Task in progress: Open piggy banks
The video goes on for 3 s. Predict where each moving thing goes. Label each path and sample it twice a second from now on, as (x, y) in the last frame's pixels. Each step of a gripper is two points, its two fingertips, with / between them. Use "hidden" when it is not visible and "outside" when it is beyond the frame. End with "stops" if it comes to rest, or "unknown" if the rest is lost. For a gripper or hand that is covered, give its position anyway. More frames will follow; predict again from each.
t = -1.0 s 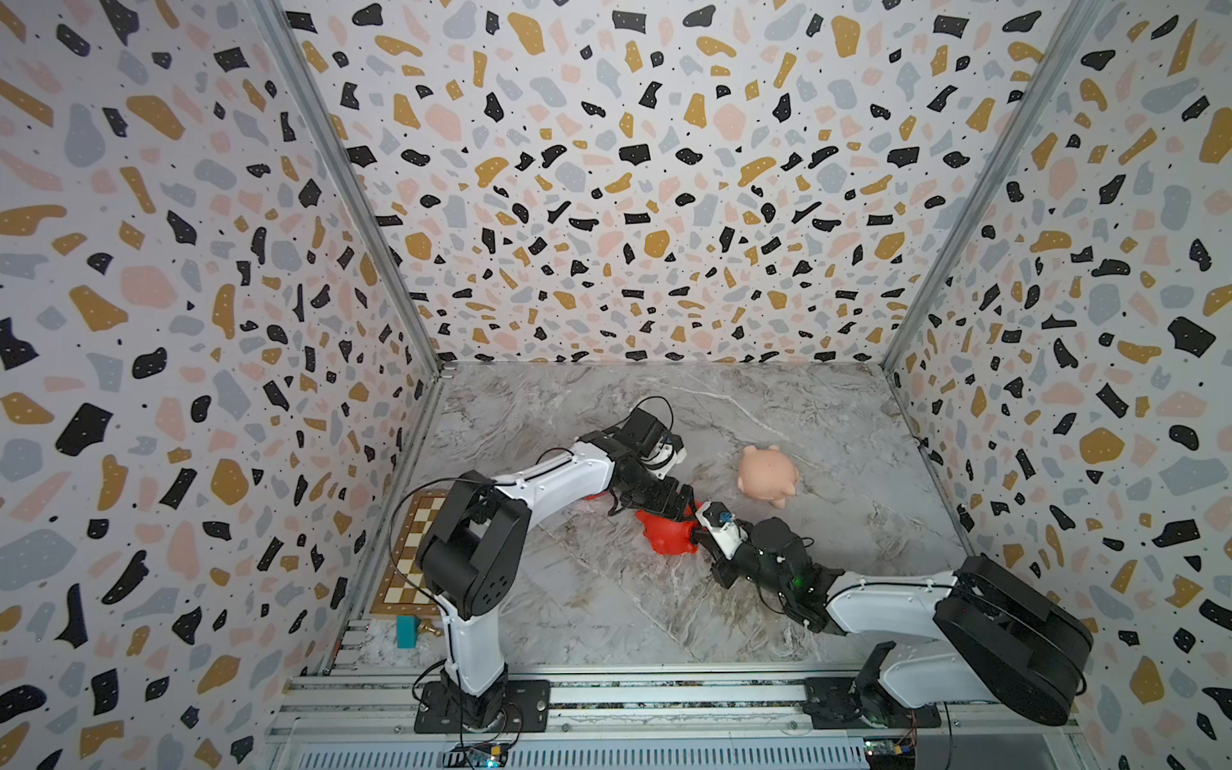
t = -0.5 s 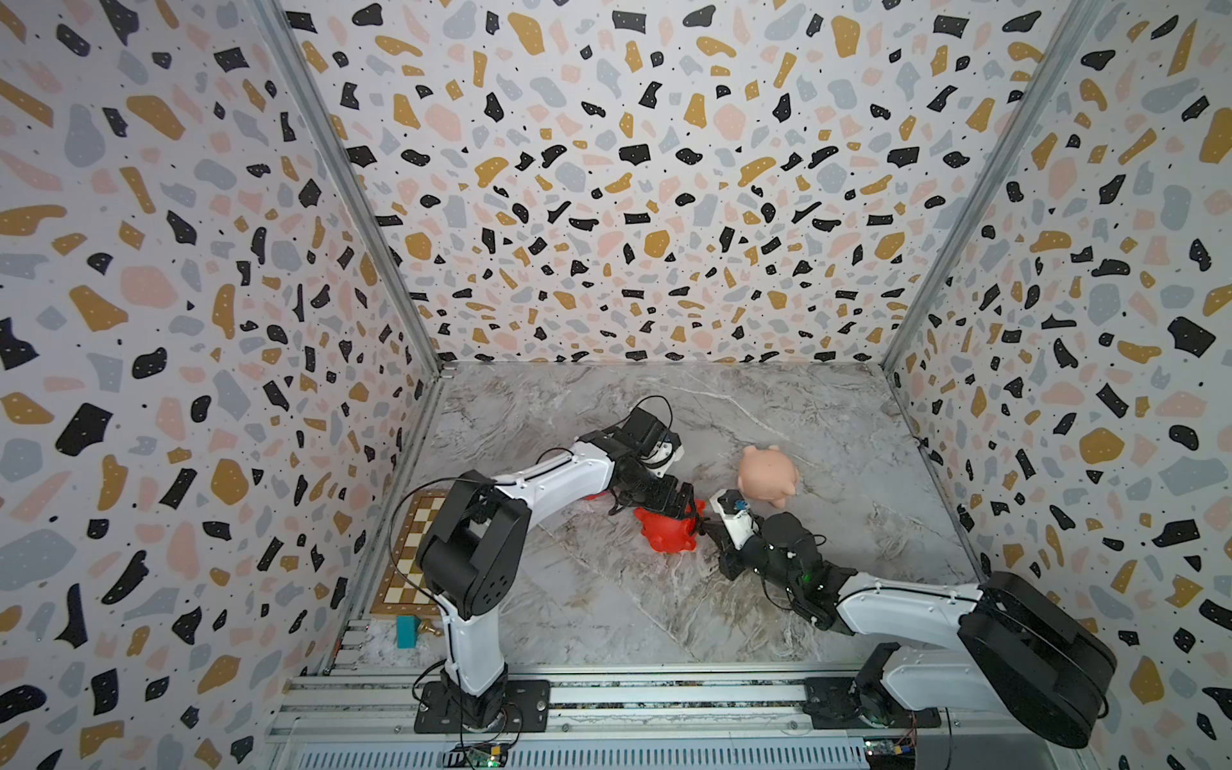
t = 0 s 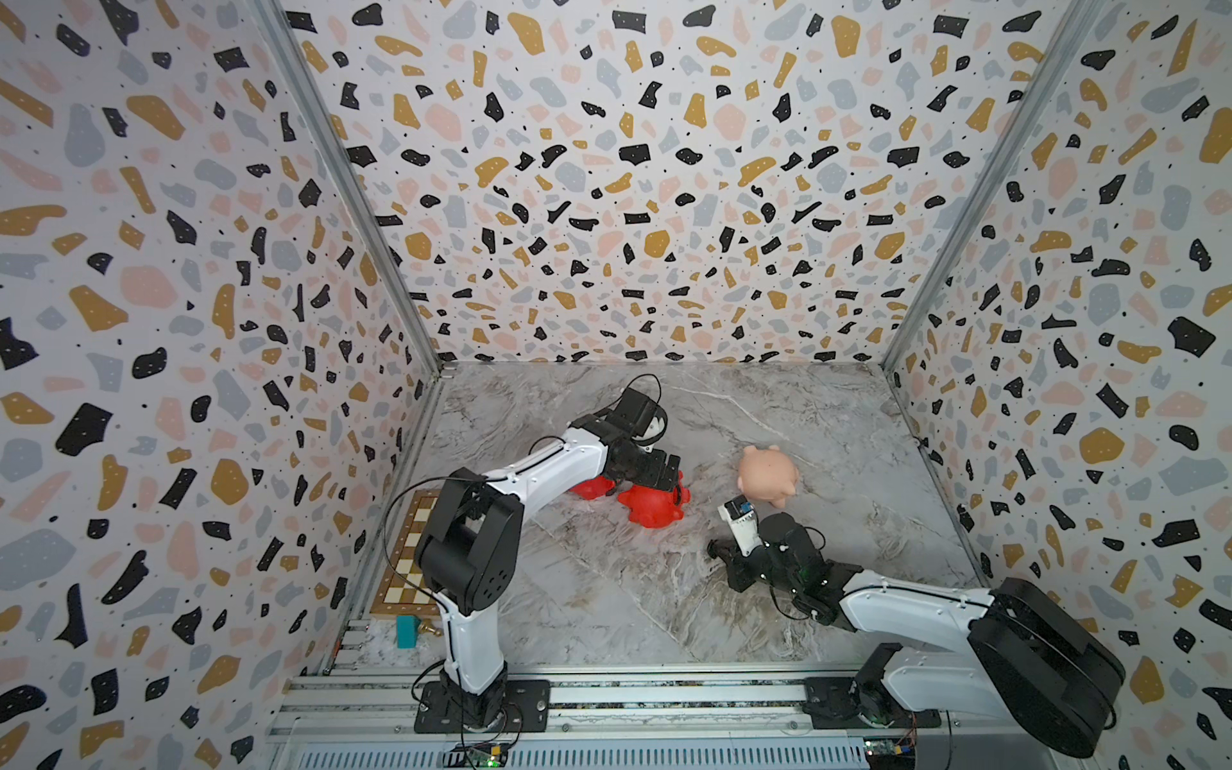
robot's left gripper: (634, 471)/(677, 481) (585, 439)/(634, 445) (492, 462)/(545, 456) (444, 492)/(495, 477) (468, 486)/(517, 477) (479, 479)/(528, 474) (480, 478)/(529, 474)
robot's right gripper: (714, 549)/(714, 549) (700, 547)/(708, 542) (795, 474)/(806, 475) (845, 489)/(857, 492) (824, 473)/(874, 481) (813, 472)/(861, 476) (808, 472)/(857, 474)

